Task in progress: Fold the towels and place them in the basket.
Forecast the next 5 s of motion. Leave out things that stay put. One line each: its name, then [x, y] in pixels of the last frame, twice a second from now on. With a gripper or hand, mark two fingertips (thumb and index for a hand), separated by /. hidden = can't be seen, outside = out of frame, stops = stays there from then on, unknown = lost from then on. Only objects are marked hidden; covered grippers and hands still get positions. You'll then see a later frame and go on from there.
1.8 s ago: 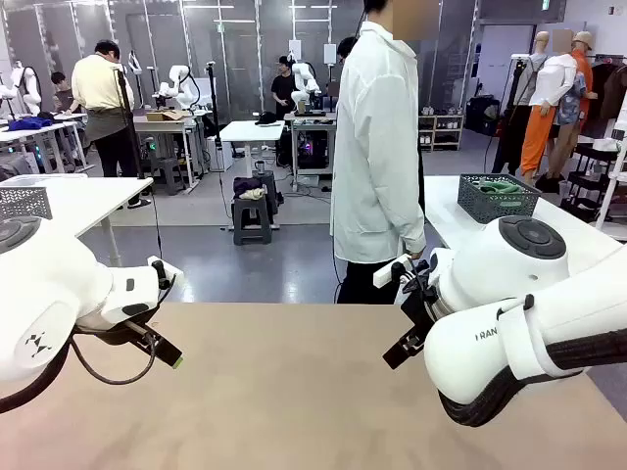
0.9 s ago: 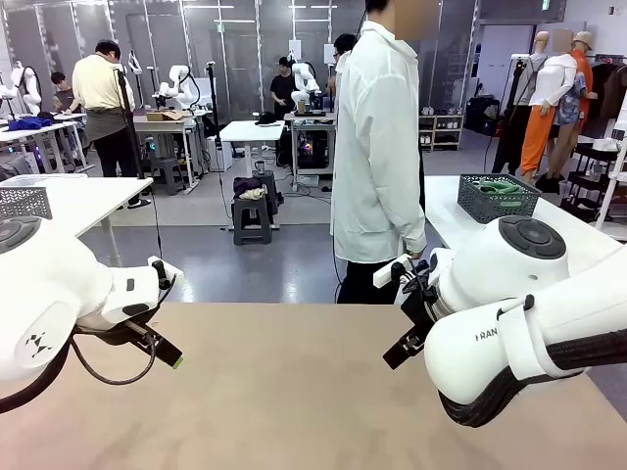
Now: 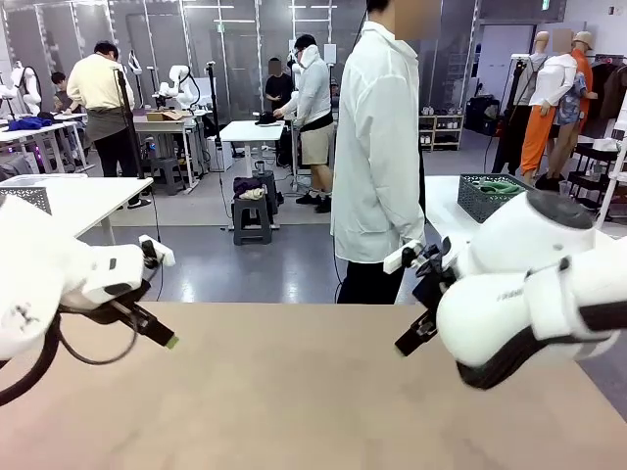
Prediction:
dark gray basket: [498, 199] [498, 199] [498, 199] [498, 199] [498, 199] [498, 199] [498, 199] [498, 199] [498, 199] [479, 197] [482, 169]
green towel: [497, 189] [497, 189] [497, 189] [497, 189] [497, 189] [497, 189] [497, 189] [497, 189] [497, 189] [482, 187] [482, 158]
hand on the left: [419, 255]/[411, 259] [418, 255]/[409, 259] [417, 255]/[406, 258] [413, 252]/[401, 255] [406, 245]/[393, 249] [406, 243]/[393, 246] [420, 236]/[409, 239] [460, 216]/[455, 223] [500, 196]/[501, 208] [496, 186]/[495, 201] [490, 157]/[491, 171]
robot's left gripper: [171, 343]/[142, 321] [104, 280]/[89, 256] [48, 237]/[51, 212] [49, 237]/[51, 212] [35, 214]/[38, 190] outside outside outside outside outside outside
robot's right gripper: [431, 324]/[400, 350] [487, 258]/[465, 284] [524, 220]/[515, 250] [526, 218]/[516, 248] [537, 198]/[529, 229] [593, 99]/[599, 126] [623, 84]/outside [625, 89]/outside outside outside outside

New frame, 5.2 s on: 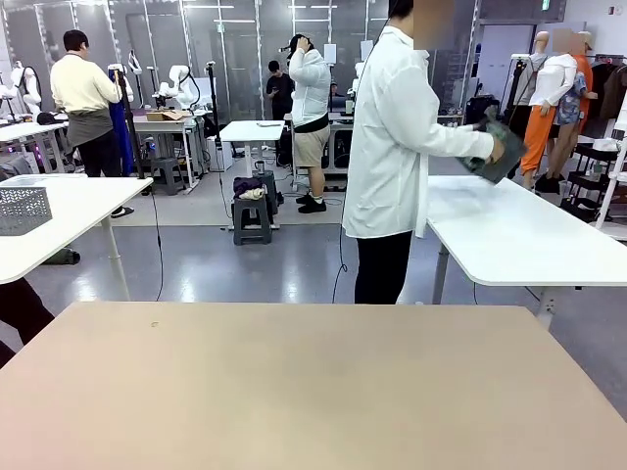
dark gray basket: [492, 152] [498, 117] [502, 107] [496, 129] [493, 184] [551, 226] [578, 236] stops
green towel: [489, 140] [460, 160] [464, 187] [464, 192] hidden [464, 192] stops
light gray towel: hidden [477, 146] [462, 182] [459, 189] hidden [459, 189] stops
hand on the left: [495, 139]/[500, 152] [488, 100]/[509, 114] [490, 94]/[514, 105] [489, 119]/[508, 133] [500, 169]/[514, 186] [470, 231]/[468, 245] [411, 261]/[402, 272] [420, 250]/[409, 259] [432, 249]/[421, 255] [423, 251]/[412, 259] [421, 228]/[417, 237]
hand on the right: outside [468, 106]/[477, 101] [472, 101]/[480, 95] [475, 110]/[483, 103] [482, 160]/[490, 156] [526, 201]/[543, 196] [539, 204]/[554, 198] [465, 191]/[475, 186] [454, 170]/[461, 166] [459, 158]/[464, 154] [460, 146]/[467, 142]

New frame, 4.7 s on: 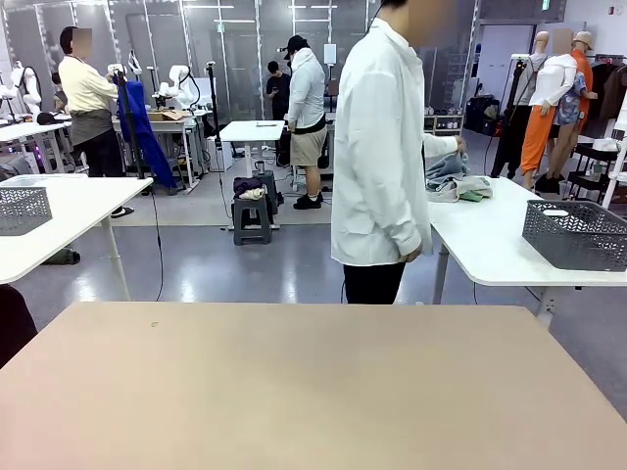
light blue towel with loop: [447, 166] [445, 177] [443, 188] [414, 199] [365, 212] [316, 225] [275, 371] [271, 395] [274, 386] stops
hand on the left: [419, 252]/[409, 260] [423, 212]/[422, 221] [426, 172]/[436, 182] [378, 153]/[389, 164] [295, 147]/[301, 161] [212, 141]/[213, 157] [195, 295]/[193, 309] [208, 319]/[207, 335] [237, 299]/[234, 311] [268, 290]/[261, 296] [289, 297]/[281, 304]
hand on the right: [460, 154]/[465, 149] [459, 141]/[468, 137] [458, 128]/[470, 126] [447, 127]/[455, 128] [429, 133]/[429, 139] [411, 139]/[402, 150] [368, 296]/[362, 312] [355, 323]/[351, 341] [365, 304]/[368, 318] [391, 274]/[400, 282] [407, 242]/[414, 249]
robot's right gripper: [625, 101]/outside [625, 101]/outside [625, 101]/outside [625, 101]/outside [625, 101]/outside [625, 101]/outside [625, 101]/outside [625, 101]/outside [625, 101]/outside [625, 101]/outside [611, 86]/outside

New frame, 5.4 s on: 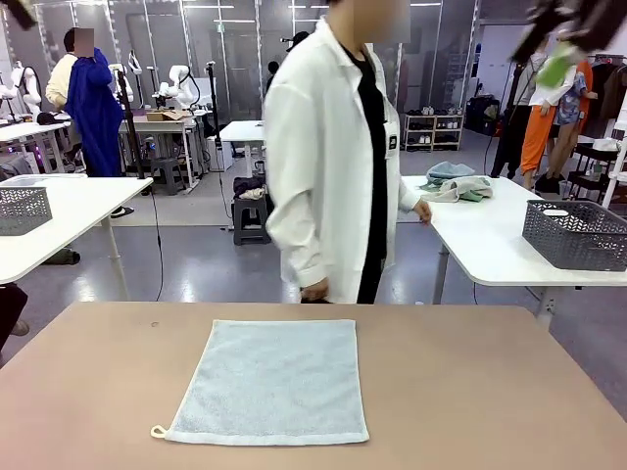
green towel: [464, 192] [464, 192] [459, 178] [453, 164] [453, 175] [459, 151] [458, 176] [461, 202] [487, 184] [502, 174] [478, 210]
hand on the left: [325, 294]/[315, 300] [400, 256]/[387, 261] [403, 260]/[391, 265] [407, 264]/[394, 269] outside outside [458, 197]/[457, 211] [458, 202]/[455, 215] [497, 164]/[496, 176] [516, 146]/[517, 157] [468, 206]/[465, 216]
hand on the right: [422, 219]/[428, 225] [435, 183]/[444, 183] [441, 161]/[449, 160] [447, 139]/[454, 137] outside [453, 116]/[463, 107] [452, 152]/[463, 147] [456, 186]/[467, 184] [479, 157]/[489, 154] [501, 118]/[511, 114] outside
robot's left gripper: outside/[42, 37] [130, 161]/[165, 146] [146, 220]/[175, 200] [148, 216]/[177, 196] [179, 288]/[200, 262] [181, 363]/[197, 329] [173, 415]/[189, 374] [166, 454]/[182, 406] [163, 458]/[180, 410] stops
robot's right gripper: [503, 75]/[527, 93] [383, 186]/[386, 203] [371, 229]/[369, 249] [372, 229]/[370, 248] [365, 269]/[361, 293] [354, 330]/[350, 361] [356, 375]/[355, 414] [359, 408]/[359, 451] [358, 408]/[357, 451] [355, 405]/[355, 449] [349, 413]/[353, 460]

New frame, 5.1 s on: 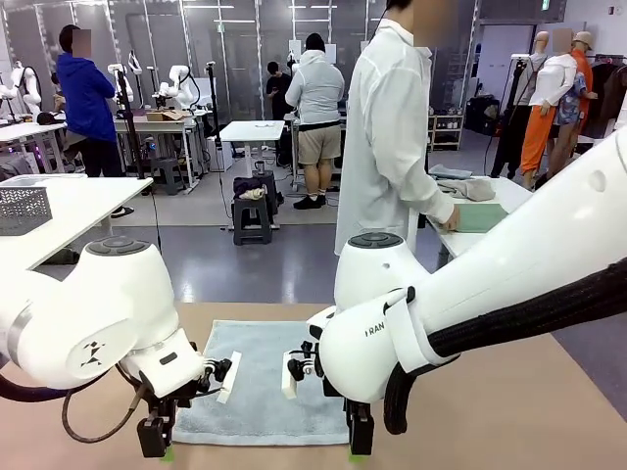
green towel: [473, 217] [469, 217] [467, 216] [468, 215] [468, 216] [468, 217] [466, 210] [457, 194] [458, 197] [460, 209] [460, 211]
hand on the left: [458, 217]/[455, 228] [462, 207]/[457, 218] [476, 202]/[471, 212] [496, 205]/[492, 216] [503, 211]/[500, 221] [490, 217]/[483, 227] [459, 201]/[453, 213] [452, 196]/[447, 210] [449, 193]/[444, 206] [442, 205]/[435, 216] [437, 210]/[430, 220]
hand on the right: outside outside outside [460, 177]/[470, 174] outside outside outside [448, 169]/[456, 170] [461, 178]/[472, 173] [462, 206]/[479, 201] [461, 211]/[481, 211]
robot's left gripper: [167, 460]/[185, 410] [166, 464]/[185, 415] [167, 465]/[186, 417] [168, 462]/[183, 421] [171, 457]/[183, 425] [171, 452]/[183, 419] [171, 449]/[183, 417] [172, 446]/[182, 419] [174, 445]/[182, 422] [179, 433]/[180, 430] [178, 432]/[179, 429]
robot's right gripper: [349, 416]/[353, 463] [348, 426]/outside [349, 423]/[352, 468] [350, 429]/[352, 468] [350, 434]/[351, 464] [349, 429]/[351, 460] [349, 425]/[350, 454] [349, 428]/[349, 450] [349, 430]/[349, 448] [349, 437]/[349, 439] [350, 436]/[350, 437]

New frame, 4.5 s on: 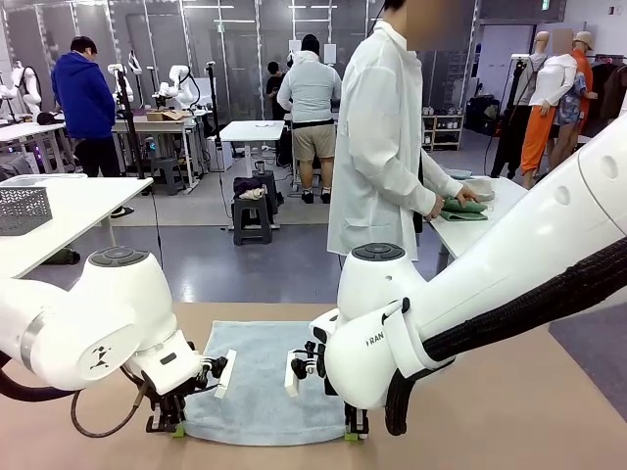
light blue towel with loop: [274, 385] [274, 382] [274, 380] [274, 380] [273, 365] [272, 352] [272, 349] [272, 346] [274, 345] [277, 340] [280, 337]
green towel: [460, 209] [460, 211] [460, 211] [459, 211] hidden hidden hidden [504, 253] stops
hand on the left: [442, 205]/[435, 216] [437, 210]/[430, 220] [456, 211]/[448, 221] [481, 212]/[472, 221] outside outside outside [501, 260]/[492, 270] [410, 269]/[398, 276] [432, 258]/[419, 266] [425, 272]/[412, 279]
robot's left gripper: [179, 433]/[180, 430] [178, 432]/[179, 429] [177, 431]/[178, 428] [177, 431]/[178, 428] [175, 407]/[176, 405] [174, 351]/[175, 348] [180, 334]/[181, 331] [183, 333]/[183, 331] [202, 313]/[202, 311] [213, 300]/[213, 299] [224, 301]/[225, 299]
robot's right gripper: [349, 437]/[349, 439] [350, 436]/[350, 437] [352, 429]/[352, 431] [352, 430]/[352, 432] [349, 418]/[349, 420] [345, 362]/[345, 364] [346, 347]/[346, 348] [346, 344]/[346, 346] [343, 325]/[343, 326] [342, 315]/[342, 316] [345, 308]/[345, 309]

